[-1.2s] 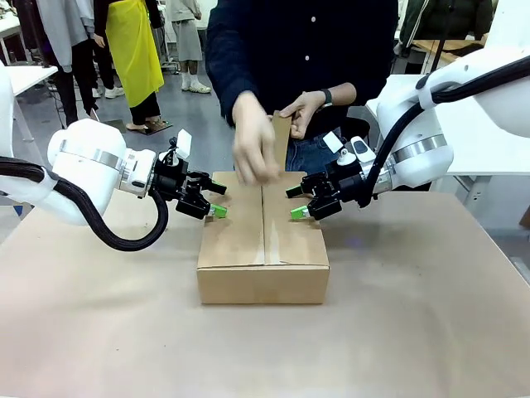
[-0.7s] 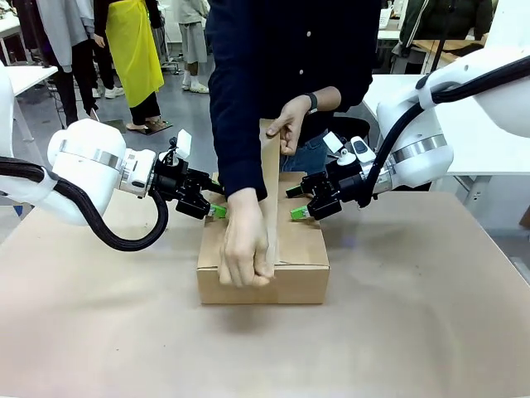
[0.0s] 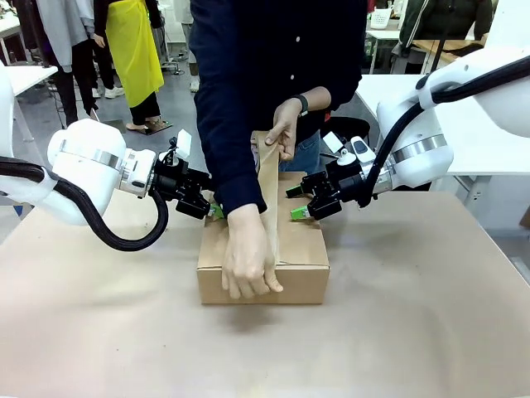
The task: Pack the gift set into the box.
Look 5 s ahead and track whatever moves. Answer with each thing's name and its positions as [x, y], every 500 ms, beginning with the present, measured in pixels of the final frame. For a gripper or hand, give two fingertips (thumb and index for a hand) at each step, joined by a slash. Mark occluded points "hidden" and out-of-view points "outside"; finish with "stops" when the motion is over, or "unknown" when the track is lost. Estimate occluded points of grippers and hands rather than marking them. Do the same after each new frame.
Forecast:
brown packing tape strip: [266, 206] [264, 207] [263, 207] [263, 208] [263, 209] [263, 214] [263, 219] stops
hand on the left: [281, 289]/[265, 293] [302, 267]/[275, 293] [291, 216]/[277, 261] [283, 172]/[274, 217] [284, 165]/[273, 209] [283, 168]/[273, 209] [283, 170]/[272, 201] [278, 169]/[267, 181] outside outside outside
hand on the right: [267, 143]/[278, 154] [263, 143]/[273, 153] [263, 148]/[273, 157] [260, 141]/[271, 155] [266, 147]/[270, 155] [268, 158]/[272, 166] [276, 166]/[281, 175] [291, 170]/[297, 180] [299, 176]/[305, 186] [305, 181]/[311, 192] [311, 187]/[317, 197]
robot's left gripper: [226, 214]/[226, 191] [226, 214]/[226, 191] [226, 214]/[226, 191] [226, 214]/[226, 192] [226, 214]/[226, 192] [226, 214]/[226, 192] [226, 214]/[226, 192] [226, 214]/[226, 192] [226, 214]/[226, 192] [173, 182]/[184, 157] [64, 183]/[81, 162]
robot's right gripper: [288, 196]/[292, 214] [288, 196]/[292, 214] [288, 196]/[292, 214] [288, 196]/[292, 214] [288, 196]/[292, 214] [288, 196]/[292, 214] [288, 197]/[292, 214] [288, 196]/[292, 214] [288, 196]/[292, 214] [317, 166]/[328, 184] [428, 151]/[430, 164]

